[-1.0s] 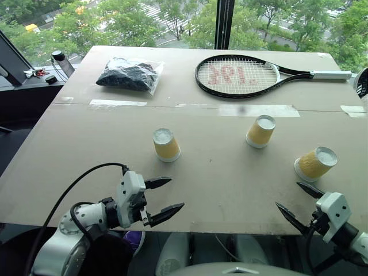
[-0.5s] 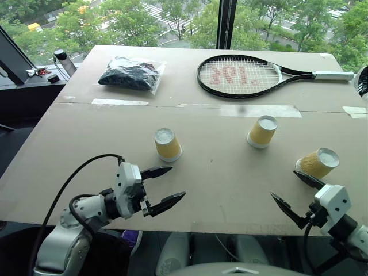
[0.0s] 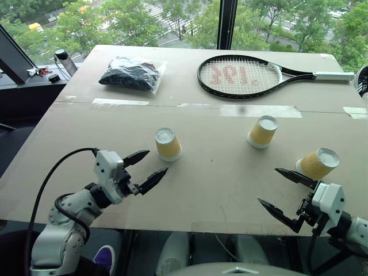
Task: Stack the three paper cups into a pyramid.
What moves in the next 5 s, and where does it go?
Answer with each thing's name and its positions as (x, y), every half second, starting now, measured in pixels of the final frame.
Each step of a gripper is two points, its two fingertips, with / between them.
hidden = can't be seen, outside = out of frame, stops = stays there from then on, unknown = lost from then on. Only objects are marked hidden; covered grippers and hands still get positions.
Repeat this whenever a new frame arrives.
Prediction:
yellow paper cup: (168, 144) (168, 144) (169, 144) (170, 144) (186, 144) (198, 145) (205, 146) stops
yellow paper cup: (316, 164) (316, 164) (316, 164) (316, 164) (316, 164) (316, 164) (316, 164) (316, 164) (318, 164) (279, 157) (244, 152)
left gripper: (150, 151)/(168, 167) (151, 136)/(168, 151) (160, 133)/(174, 146) (169, 129)/(179, 142) (177, 125)/(189, 142) (182, 123)/(192, 143) (180, 127)/(191, 149) (186, 147)/(192, 175) (186, 154)/(191, 183) (182, 156)/(188, 184) (171, 156)/(179, 184)
right gripper: (275, 168)/(257, 198) (260, 166)/(247, 200) (259, 167)/(243, 200) (258, 167)/(241, 201) (270, 158)/(249, 187) (287, 147)/(260, 170) (308, 134)/(278, 152) (329, 138)/(299, 151) (333, 150)/(309, 160) (294, 141)/(275, 157) (253, 136)/(239, 152)

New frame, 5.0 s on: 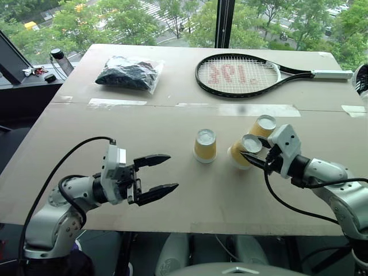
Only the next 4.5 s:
yellow paper cup: (244, 152) (231, 147) (229, 148) stops
yellow paper cup: (261, 132) (261, 132) (261, 132) (261, 132) (261, 132) (261, 131) (252, 120) (237, 110) (229, 117) (221, 125)
left gripper: (171, 156)/(179, 184) (160, 158)/(171, 185) (158, 159)/(169, 186) (157, 152)/(169, 179) (163, 136)/(175, 164) (158, 139)/(170, 167) (152, 146)/(163, 173) (144, 150)/(154, 175) (143, 150)/(154, 174) (142, 151)/(153, 173)
right gripper: (253, 136)/(239, 152) (239, 132)/(225, 147) (238, 133)/(224, 148) (236, 133)/(217, 155) (274, 102)/(251, 121) (271, 113)/(252, 126) (258, 102)/(243, 116) (243, 86)/(227, 108) (238, 89)/(224, 115) (234, 92)/(220, 123)

